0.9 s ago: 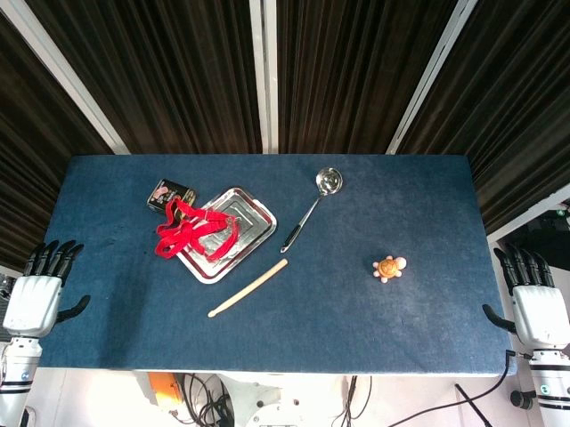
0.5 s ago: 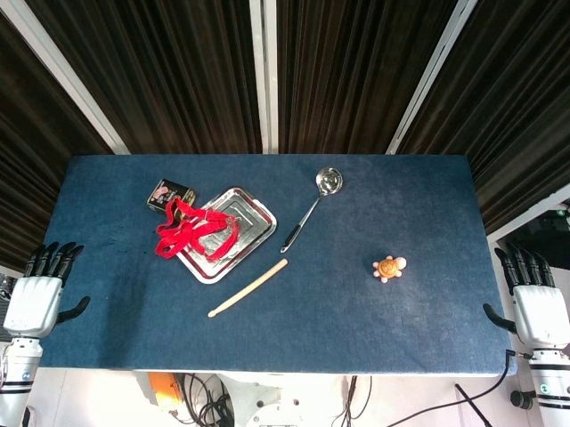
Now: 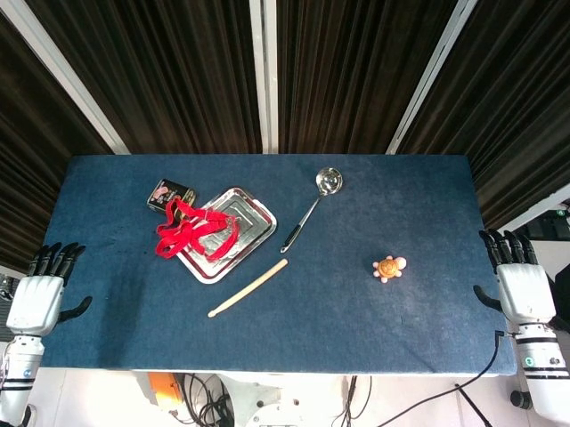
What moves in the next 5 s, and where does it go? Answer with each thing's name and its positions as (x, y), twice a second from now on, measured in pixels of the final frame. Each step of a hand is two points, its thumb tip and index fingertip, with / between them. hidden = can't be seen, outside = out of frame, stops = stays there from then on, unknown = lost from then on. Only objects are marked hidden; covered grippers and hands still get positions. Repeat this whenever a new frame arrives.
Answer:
right robot hand: (476, 287)/(481, 232) (430, 275)/(419, 229) (409, 274)/(397, 240) (395, 273)/(387, 253) (391, 274)/(382, 255) (397, 276)/(390, 259) (396, 279)/(381, 249) (393, 278)/(384, 258) (395, 282)/(382, 251) (396, 281)/(383, 253) (394, 276)/(385, 256)

